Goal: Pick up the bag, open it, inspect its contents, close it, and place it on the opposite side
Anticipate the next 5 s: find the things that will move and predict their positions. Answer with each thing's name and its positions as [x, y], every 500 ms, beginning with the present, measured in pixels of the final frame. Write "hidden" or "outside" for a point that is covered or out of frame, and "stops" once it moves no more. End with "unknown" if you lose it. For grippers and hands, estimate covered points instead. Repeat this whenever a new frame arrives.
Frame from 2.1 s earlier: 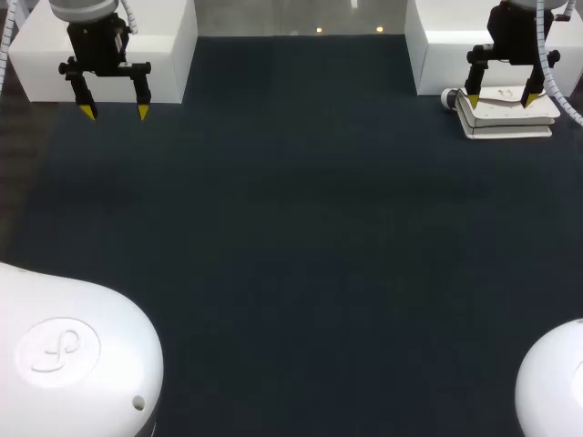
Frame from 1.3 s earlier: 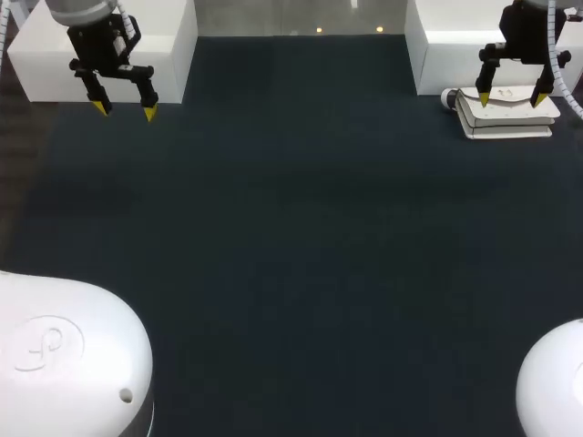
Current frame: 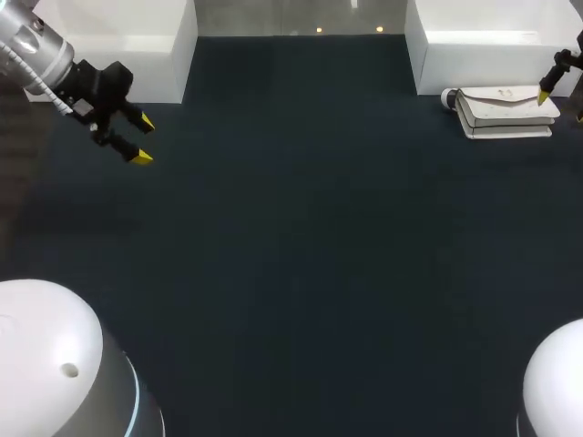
white handbag: [505, 112] [505, 112] [505, 112] [505, 112] [505, 112] [505, 112] [502, 112] [496, 113] [487, 115] [463, 133] [454, 139]
robot's left gripper: [146, 141] [154, 144] stops
robot's right gripper: [564, 108] [565, 112] [569, 110] [568, 111] [567, 105] [556, 102] [550, 105] [546, 109] [536, 113] [511, 124] [503, 127]

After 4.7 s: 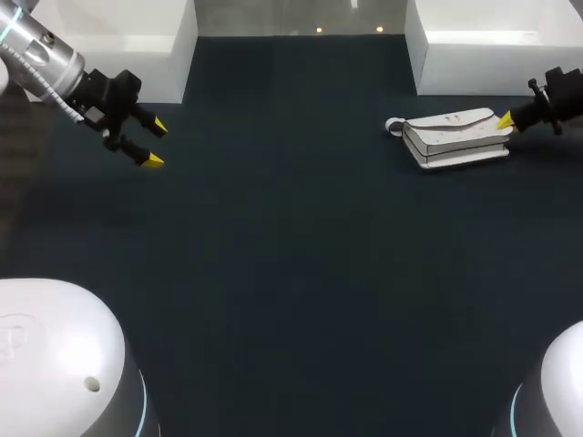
white handbag: [455, 138] [454, 139] [452, 139] [446, 140] [428, 149] [402, 161] [374, 174] [355, 178] [346, 176] stops
robot's right gripper: [504, 128] [503, 127] [503, 127] [498, 125] [480, 139] [454, 153] [426, 165] [402, 177] [395, 178] [397, 179] [410, 175]

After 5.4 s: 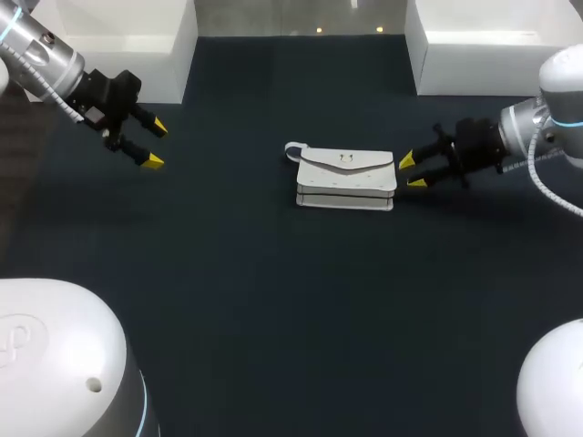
white handbag: [344, 178] [344, 178] [344, 178] [337, 175] [316, 172] [300, 173] [296, 172] [292, 172] stops
robot's left gripper: [158, 144] [158, 144] [158, 144] [158, 144] [158, 144] [158, 144] [158, 144] [158, 144] [158, 144] [164, 121] [183, 112]
robot's right gripper: [409, 174] [398, 177] [394, 176] [387, 174] [363, 172] [341, 170] [337, 168] [355, 162] [363, 151] [356, 154] [356, 161]

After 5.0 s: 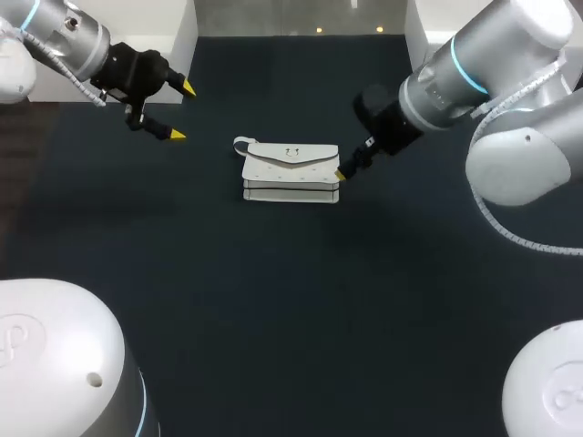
robot's left gripper: [183, 112] [191, 115] [212, 118] [223, 116] [231, 116] [235, 117] [237, 120] [239, 123] [241, 124] [245, 121] [258, 135]
robot's right gripper: [356, 161] [349, 169] [337, 162] [326, 164] [325, 174] [324, 174] [325, 173] [325, 173] stops

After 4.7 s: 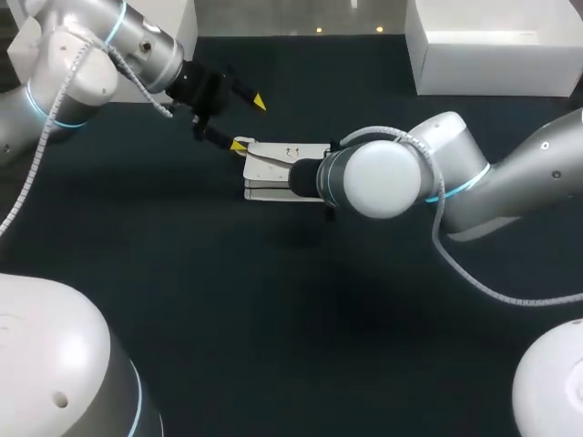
robot's left gripper: [250, 125] [261, 141] [268, 152] [270, 156] [272, 156] [275, 151] [272, 133] [272, 135] [273, 142] [274, 150] [276, 142]

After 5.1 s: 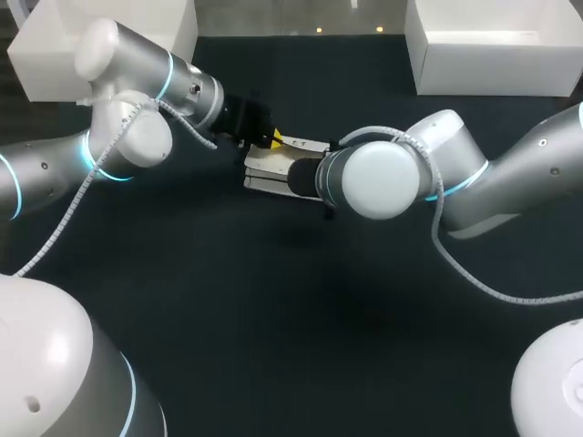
white handbag: [289, 167] [288, 164] [288, 167] [288, 168] [288, 166] [288, 164] [288, 161] [286, 155] [283, 144] [281, 135] [282, 135]
robot's left gripper: [276, 138] [266, 118] [269, 126] [274, 134] [278, 130] [278, 130] [279, 130] [276, 116] [271, 98] [265, 91] [266, 91]
robot's right gripper: [323, 177] [323, 177] [323, 177] [323, 178] [323, 178] [323, 178] [323, 178] [322, 163] [332, 143] [330, 132] [327, 126]

